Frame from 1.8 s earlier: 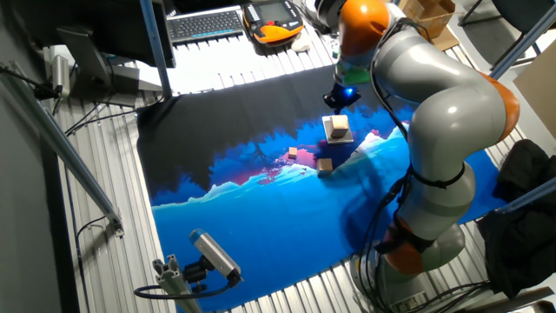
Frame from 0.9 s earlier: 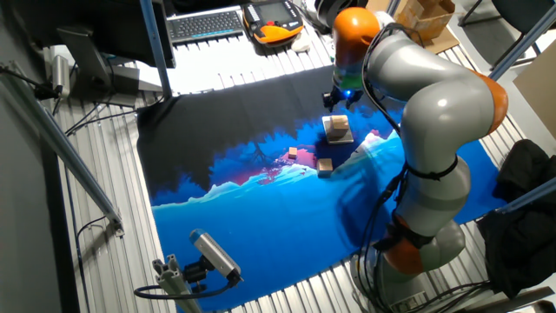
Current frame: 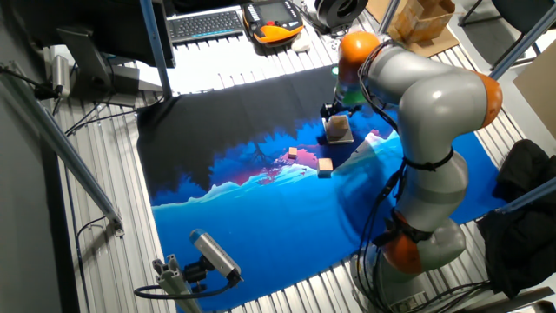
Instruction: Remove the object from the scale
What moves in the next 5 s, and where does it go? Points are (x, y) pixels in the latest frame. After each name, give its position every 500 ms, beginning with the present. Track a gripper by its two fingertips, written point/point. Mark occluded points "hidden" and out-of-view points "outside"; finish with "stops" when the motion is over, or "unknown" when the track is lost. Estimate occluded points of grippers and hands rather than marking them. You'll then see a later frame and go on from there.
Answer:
large wooden cube: (339, 126) (339, 126) (339, 126) (338, 126) (347, 116) (357, 113) (366, 120) (369, 123) stops
gripper: (327, 118)/(348, 115) (328, 123)/(349, 119) (328, 124)/(347, 121) (331, 125)/(345, 122) (337, 118)/(350, 114) (351, 113)/(363, 107) (358, 120)/(370, 115) (364, 124)/(376, 118) stops

